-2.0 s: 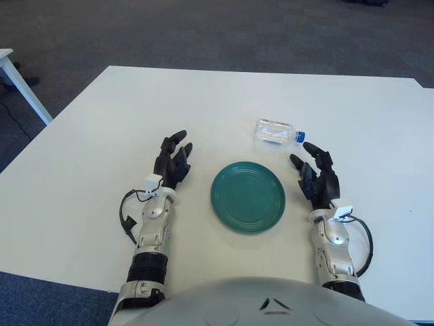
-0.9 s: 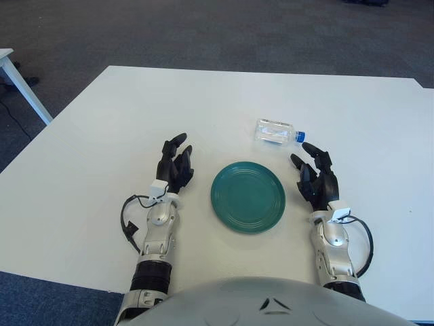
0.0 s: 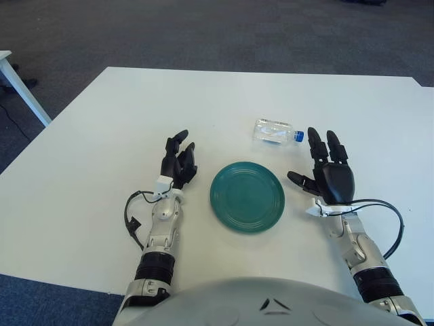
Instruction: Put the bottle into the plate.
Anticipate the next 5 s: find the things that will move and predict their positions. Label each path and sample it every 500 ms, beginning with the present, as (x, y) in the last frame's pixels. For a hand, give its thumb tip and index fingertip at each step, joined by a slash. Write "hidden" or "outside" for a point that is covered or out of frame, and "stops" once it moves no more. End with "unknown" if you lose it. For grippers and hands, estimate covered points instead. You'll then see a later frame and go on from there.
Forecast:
left robot hand: (189, 148)/(187, 132) (192, 147)/(189, 129) (193, 144)/(190, 126) (195, 143)/(191, 126) (199, 150)/(195, 130) (201, 152)/(197, 131) (202, 154)/(199, 132) (203, 156)/(199, 134) (203, 158)/(200, 135) (204, 160)/(200, 137) (204, 162)/(201, 138)
right robot hand: (288, 174)/(311, 128) (289, 162)/(308, 115) (284, 141)/(298, 89) (277, 131)/(283, 79) (271, 130)/(270, 82) (270, 127)/(268, 83) (270, 125)/(268, 84) (268, 127)/(267, 88) (266, 130)/(266, 92) (265, 133)/(266, 97) (264, 138)/(266, 103)

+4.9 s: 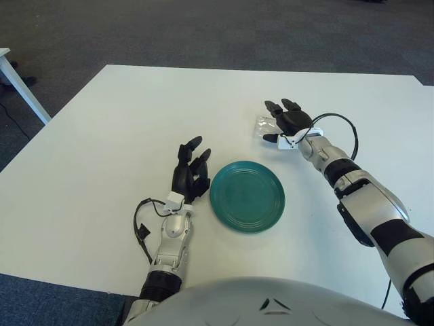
right robot hand: (264, 137)/(266, 102) (264, 141)/(268, 106) (265, 143)/(271, 106) (266, 144)/(272, 108) (268, 146)/(275, 112) (270, 145)/(277, 116) (271, 144)/(279, 120) (274, 145)/(281, 122) (276, 141)/(281, 118) (275, 140)/(280, 116) (274, 142)/(278, 116)

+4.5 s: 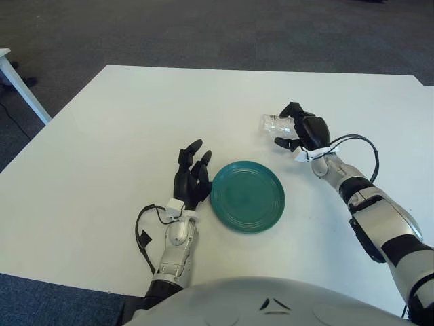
clear plastic bottle with blue cap: (284, 126) (282, 128) (280, 129) (277, 133) (271, 147) (266, 159) (262, 171) (258, 182) (255, 190) (252, 196) (253, 197)
left robot hand: (204, 165)/(201, 141) (203, 164)/(200, 140) (202, 162)/(199, 139) (201, 160)/(196, 138) (200, 158)/(195, 137) stops
right robot hand: (275, 140)/(280, 116) (274, 142)/(278, 116) (273, 143)/(277, 117) (272, 149)/(274, 120) (268, 162)/(266, 133) (266, 174)/(261, 143) (264, 187)/(257, 155) (261, 199)/(252, 164) (259, 207)/(248, 172) (259, 213)/(245, 179) (260, 215)/(246, 181)

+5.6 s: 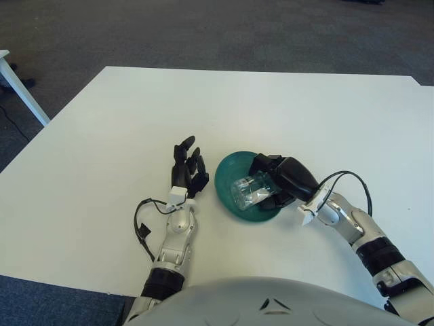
clear plastic bottle with blue cap: (256, 189) (254, 181) (252, 179) (255, 183) (258, 188) (261, 189) (264, 188) (265, 188) (267, 187) stops
green plate: (250, 187) (250, 176) (246, 172) (246, 175) (246, 177) (248, 178) (252, 178) (254, 177) (256, 177) (258, 176) (259, 175)
left robot hand: (200, 156)/(194, 137) (199, 160)/(192, 141) (201, 160)/(194, 141) (201, 160)/(194, 141) (201, 160)/(194, 141) (200, 158)/(193, 139) (199, 153)/(192, 135) (198, 151)/(191, 134) (197, 149)/(191, 133) (198, 148)/(191, 131) (198, 144)/(191, 128)
right robot hand: (260, 206)/(250, 174) (258, 198)/(249, 166) (254, 194)/(245, 164) (259, 199)/(246, 167) (264, 204)/(247, 169) (267, 205)/(248, 165) (270, 204)/(248, 156) (272, 203)/(248, 155) (273, 202)/(250, 155) (275, 201)/(252, 153) (277, 200)/(253, 152)

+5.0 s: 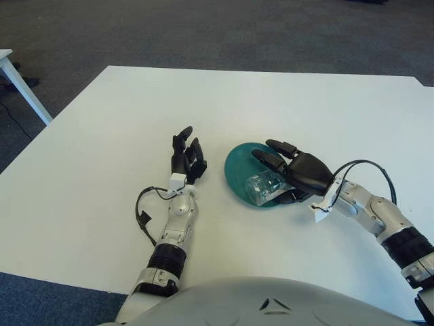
left robot hand: (198, 144)/(191, 128) (198, 142)/(192, 126) (199, 139)/(192, 124) (199, 137)/(193, 122) (201, 137)/(195, 122) (204, 137)/(197, 122) (205, 137)/(198, 122) (204, 137)/(198, 122) (204, 138)/(198, 122) (203, 142)/(200, 123) (198, 144)/(197, 125)
right robot hand: (277, 200)/(253, 152) (277, 199)/(253, 152) (278, 199)/(254, 151) (278, 198)/(254, 151) (280, 190)/(255, 144) (282, 182)/(255, 137) (284, 174)/(257, 129) (285, 165)/(260, 121) (288, 151)/(268, 111) (294, 127)/(284, 97) (302, 118)/(296, 98)

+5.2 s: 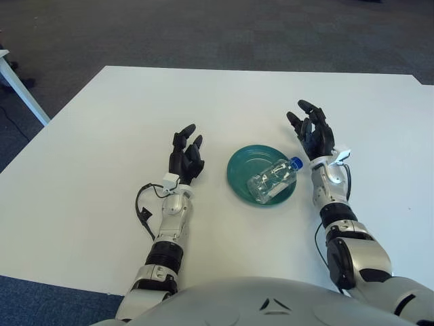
clear plastic bottle with blue cap: (274, 181) (260, 178) (252, 175) stops
green plate: (262, 175) (255, 175) (251, 175) stops
left robot hand: (195, 145)/(195, 126) (188, 145)/(190, 126) (183, 145)/(185, 127) (179, 146)/(183, 127) (178, 147)/(182, 128) (177, 147)/(182, 128) (175, 150)/(180, 131) (173, 152)/(178, 132) (175, 152)/(178, 133) (179, 152)/(179, 133) (181, 152)/(180, 134)
right robot hand: (307, 119)/(299, 103) (300, 131)/(288, 118) (297, 135)/(286, 119) (296, 139)/(287, 119) (298, 141)/(289, 120) (297, 143)/(290, 123) (298, 149)/(296, 130) (298, 150)/(300, 134) (298, 150)/(302, 135) stops

